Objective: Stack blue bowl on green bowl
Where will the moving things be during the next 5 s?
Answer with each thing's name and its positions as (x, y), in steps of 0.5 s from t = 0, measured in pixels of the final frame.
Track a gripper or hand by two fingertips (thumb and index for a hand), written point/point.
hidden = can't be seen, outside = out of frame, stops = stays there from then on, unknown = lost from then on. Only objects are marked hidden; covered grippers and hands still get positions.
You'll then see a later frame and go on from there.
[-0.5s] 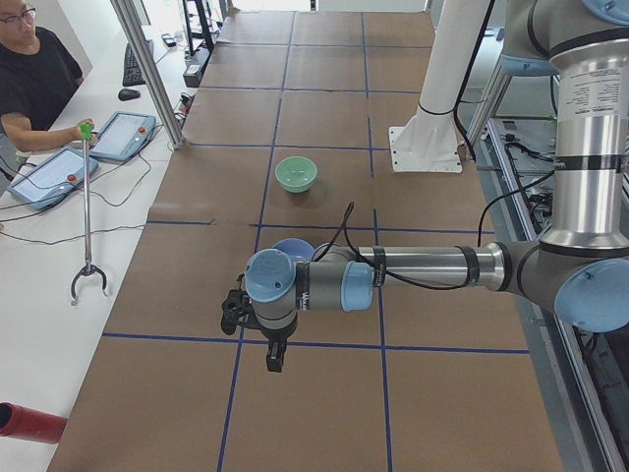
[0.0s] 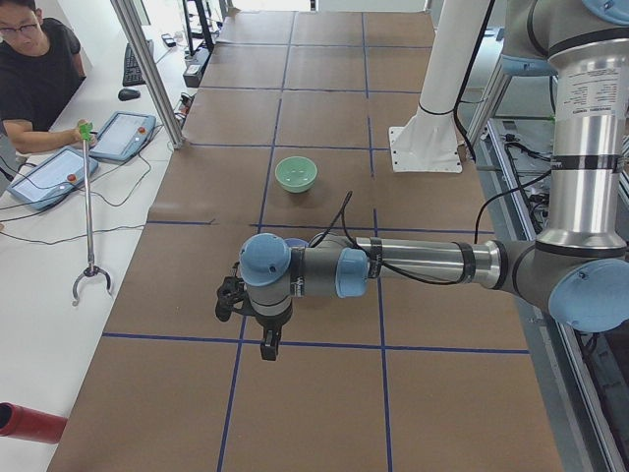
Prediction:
blue bowl: (293, 257) (292, 261) (292, 265) (291, 265) (290, 265) hidden hidden hidden (294, 149) stops
robot gripper: (267, 360)/(270, 355) (271, 335)/(274, 329) (275, 310)/(278, 304) (284, 301)/(286, 295) (293, 296)/(295, 290) (296, 290)/(298, 284) (298, 282)/(300, 277) (297, 238)/(298, 233) (296, 192)/(297, 187) (298, 168)/(298, 163) (303, 166)/(301, 162)
hand on the left: (89, 126)/(96, 138) (63, 137)/(62, 149) (37, 148)/(28, 160) (34, 146)/(26, 157) (37, 140)/(32, 151) (62, 132)/(62, 144) (90, 124)/(94, 137) stops

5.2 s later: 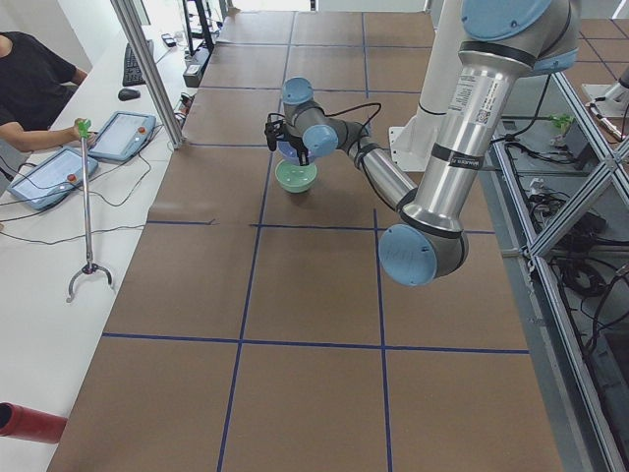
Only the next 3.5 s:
blue bowl: (296, 147) (295, 156) (295, 165) (295, 172) (296, 171) hidden hidden (296, 171)
robot gripper: (305, 165)/(303, 161) (300, 173)/(299, 169) (295, 181)/(296, 176) (281, 188)/(282, 184) (241, 201)/(245, 197) (224, 244)/(228, 240) (252, 306)/(255, 302) (280, 368)/(283, 363)

